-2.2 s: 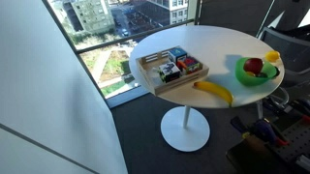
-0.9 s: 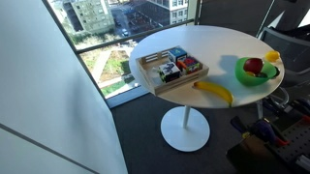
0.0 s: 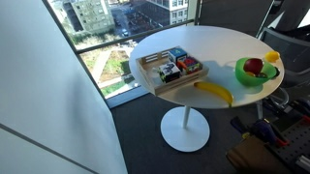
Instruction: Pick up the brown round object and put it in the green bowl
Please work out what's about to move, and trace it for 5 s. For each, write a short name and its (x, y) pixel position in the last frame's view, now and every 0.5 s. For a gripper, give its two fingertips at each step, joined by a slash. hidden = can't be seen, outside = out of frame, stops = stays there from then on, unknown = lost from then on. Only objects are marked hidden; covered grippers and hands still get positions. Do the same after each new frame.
gripper: (276, 12)/(272, 14) (268, 20)/(266, 26) (259, 27)/(256, 35) (259, 27)/(254, 36) (259, 28)/(254, 38) (263, 34)/(258, 43) (270, 40)/(265, 50) (277, 46)/(271, 55) (288, 48)/(280, 56) (297, 50)/(285, 57) (303, 54)/(286, 58)

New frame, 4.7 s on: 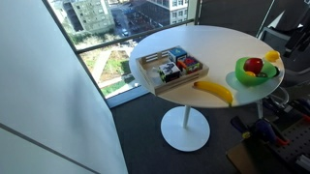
gripper: (300, 52)/(286, 58) (305, 55)/(286, 58) (304, 53)/(283, 56) (302, 52)/(281, 55) (302, 53)/(281, 55) (299, 57)/(278, 59) (293, 60)/(273, 63) (290, 63)/(271, 66) (288, 65)/(269, 68) (286, 66)/(268, 70) (281, 69)/(270, 71)

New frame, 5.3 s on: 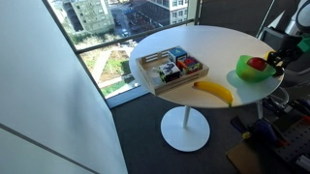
brown round object: (277, 71) (276, 68) (275, 66) (276, 63) (277, 58) (275, 51) (268, 51) (259, 56) (254, 63) (251, 69) (251, 72)
gripper: (281, 69)/(270, 71) (281, 69)/(270, 71) (279, 66)/(268, 68) (281, 63)/(270, 65) (284, 56)/(272, 58) (281, 49)/(270, 52) (272, 47)/(263, 52) (261, 52)/(254, 58) (257, 59)/(250, 65) (254, 63)/(247, 69) (256, 61)/(246, 70)

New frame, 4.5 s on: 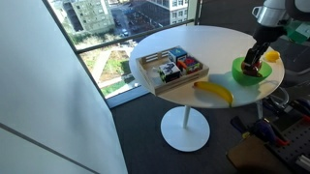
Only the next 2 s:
gripper: (254, 63)/(247, 70) (256, 61)/(246, 70) (264, 61)/(252, 69) (277, 56)/(262, 64) (289, 44)/(271, 51)

